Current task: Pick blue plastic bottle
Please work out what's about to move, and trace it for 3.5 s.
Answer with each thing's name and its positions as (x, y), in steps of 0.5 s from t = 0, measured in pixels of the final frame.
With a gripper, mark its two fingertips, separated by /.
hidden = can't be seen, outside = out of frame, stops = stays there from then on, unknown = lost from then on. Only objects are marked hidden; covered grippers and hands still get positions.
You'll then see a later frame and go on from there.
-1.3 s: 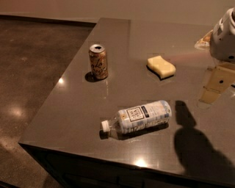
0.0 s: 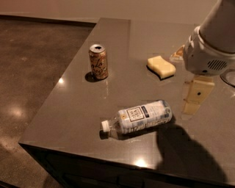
blue-labelled plastic bottle: (139, 117) (139, 117) (139, 117) (139, 117) (139, 117) (134, 119) (135, 108) (141, 91)
robot gripper: (186, 118)/(171, 59) (179, 129)/(163, 71) (174, 138)/(156, 81) (169, 143)/(152, 88) (163, 141)/(149, 95) (158, 133)/(149, 104) (161, 119)/(154, 95) (167, 104)/(160, 79)

